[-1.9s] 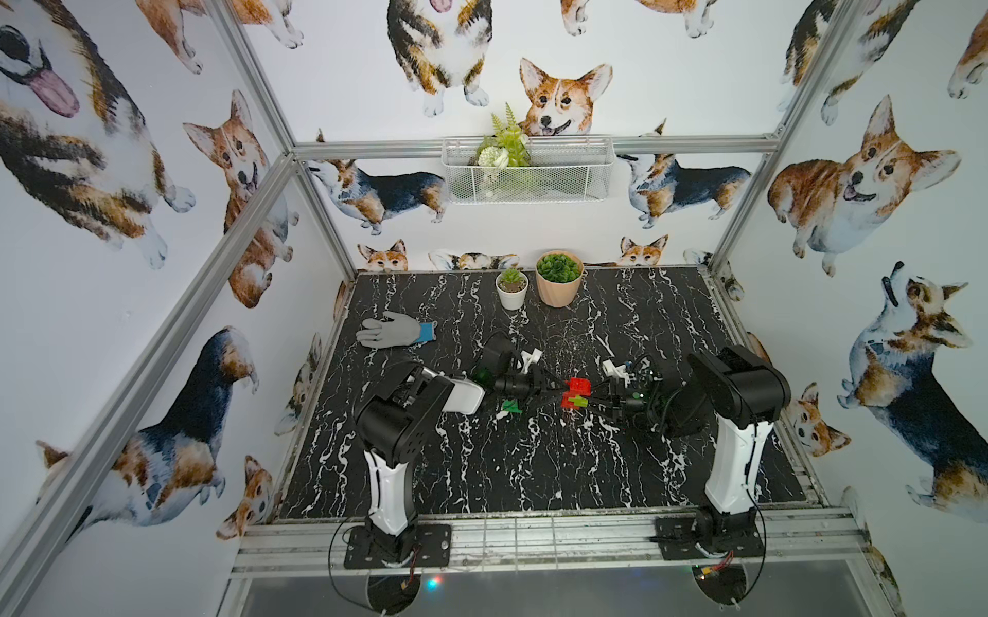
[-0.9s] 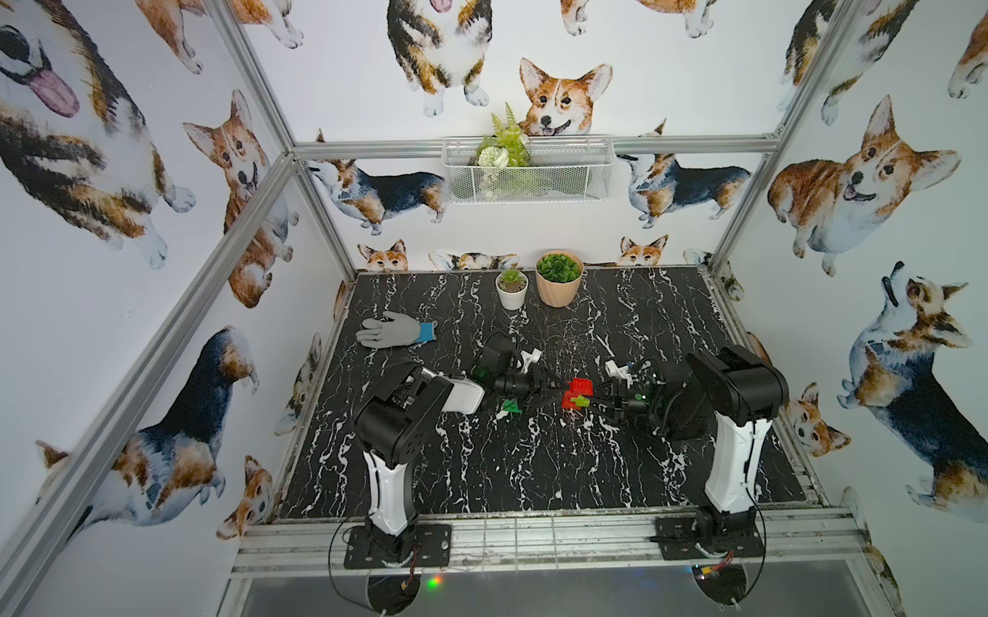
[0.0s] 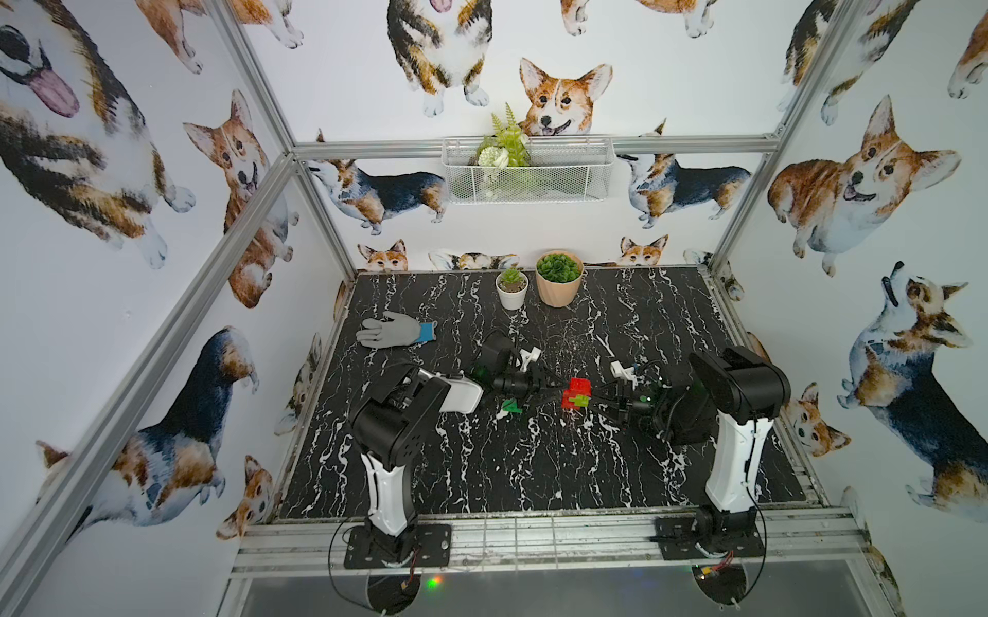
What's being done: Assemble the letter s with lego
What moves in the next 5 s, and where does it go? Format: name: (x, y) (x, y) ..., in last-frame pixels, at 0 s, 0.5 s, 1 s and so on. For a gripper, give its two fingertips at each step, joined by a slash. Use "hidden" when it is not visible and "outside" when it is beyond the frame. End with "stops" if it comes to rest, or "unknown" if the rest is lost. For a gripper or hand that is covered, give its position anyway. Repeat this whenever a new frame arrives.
left gripper: (568, 381)/(563, 392) (554, 366)/(548, 376) (516, 357)/(511, 368) (499, 361)/(494, 372) stops
right gripper: (596, 393)/(594, 409) (605, 387)/(604, 404) (600, 376)/(602, 393) (607, 381)/(613, 397) (603, 390)/(615, 405) (583, 394)/(599, 408) (574, 395)/(590, 404) stops

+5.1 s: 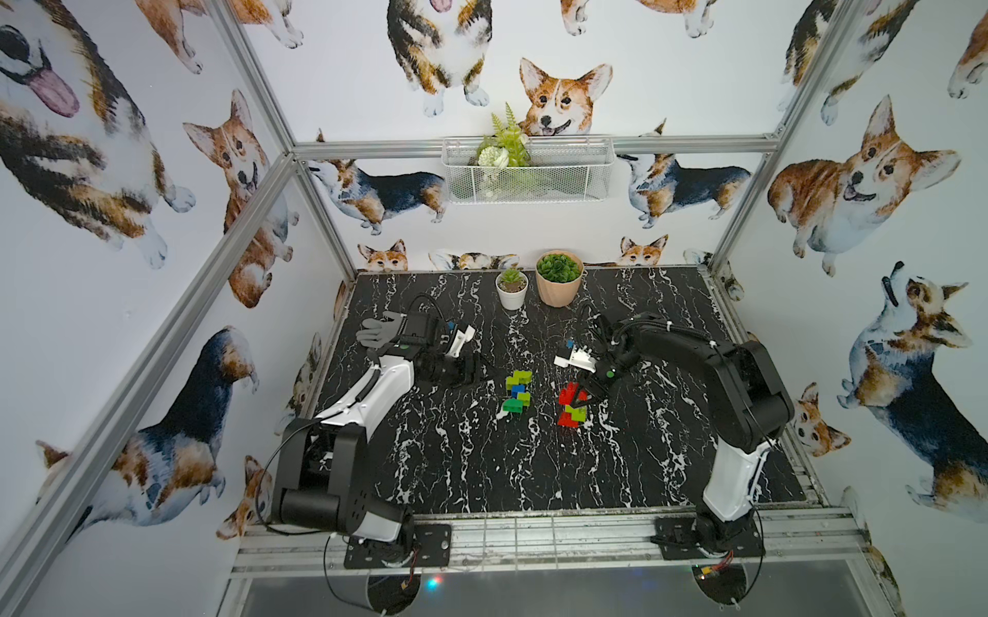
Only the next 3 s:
left gripper: (496, 366)/(492, 379) (496, 364)/(493, 378) (497, 362)/(494, 376) (497, 362)/(494, 376) (496, 360)/(493, 374) (467, 348)/(465, 361) (438, 363)/(436, 375)
right gripper: (574, 400)/(585, 403) (576, 391)/(587, 396) (578, 385)/(588, 391) (578, 381)/(589, 387) (580, 377)/(591, 383) (593, 364)/(602, 373) (633, 376)/(640, 389)

